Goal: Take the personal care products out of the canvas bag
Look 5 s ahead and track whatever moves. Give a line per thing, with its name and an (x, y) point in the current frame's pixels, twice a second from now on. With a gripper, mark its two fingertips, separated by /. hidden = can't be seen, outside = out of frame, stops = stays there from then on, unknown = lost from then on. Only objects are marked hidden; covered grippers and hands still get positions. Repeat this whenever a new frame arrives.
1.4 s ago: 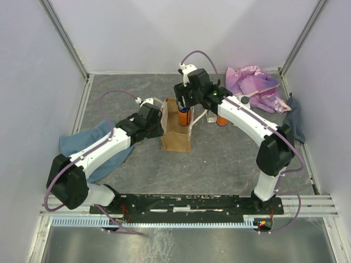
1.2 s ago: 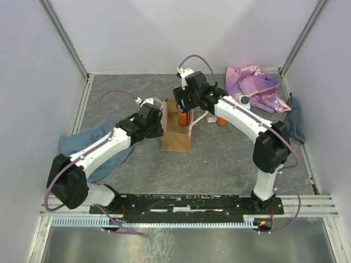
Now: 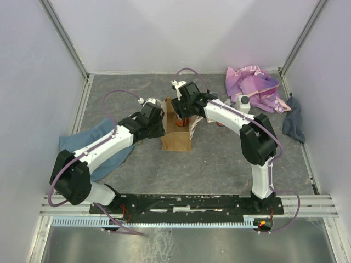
orange bottle with dark blue top: (182, 118) (181, 93) (213, 94) (226, 132) (236, 150) (243, 153) (244, 156) (243, 147) (239, 129) (229, 133) (232, 135)
robot's right gripper: (178, 117)/(187, 112) (180, 93)/(190, 88) (212, 91)/(225, 87) (223, 109)/(232, 108) (224, 117)/(232, 117) (234, 132)/(251, 136) (244, 152)/(252, 156) (241, 135)/(252, 140) (234, 116)/(245, 118) (226, 121)/(237, 121) (230, 123)/(241, 124)

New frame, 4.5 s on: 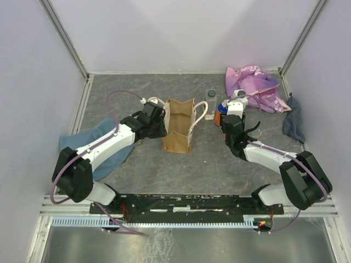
orange bottle with dark blue top: (229, 133) (232, 135) (232, 137) (233, 139) (230, 137) (227, 132) (227, 132) stops
robot's left gripper: (160, 135)/(166, 134) (161, 135)/(167, 134) (161, 135)/(167, 135) (161, 136)/(167, 135) (160, 137)/(166, 136) (159, 138)/(165, 137) (159, 138)/(165, 137) (159, 138)/(165, 137) (154, 139)/(169, 137) (152, 132)/(170, 129) (133, 101)/(153, 96)
robot's right gripper: (225, 120)/(237, 120) (230, 123)/(241, 124) (230, 123)/(242, 124) (231, 127)/(242, 129) (227, 125)/(239, 127) (222, 119)/(233, 120) (222, 120)/(235, 121) (222, 124)/(240, 125) (228, 102)/(250, 100) (204, 108)/(224, 102) (202, 100)/(223, 96)

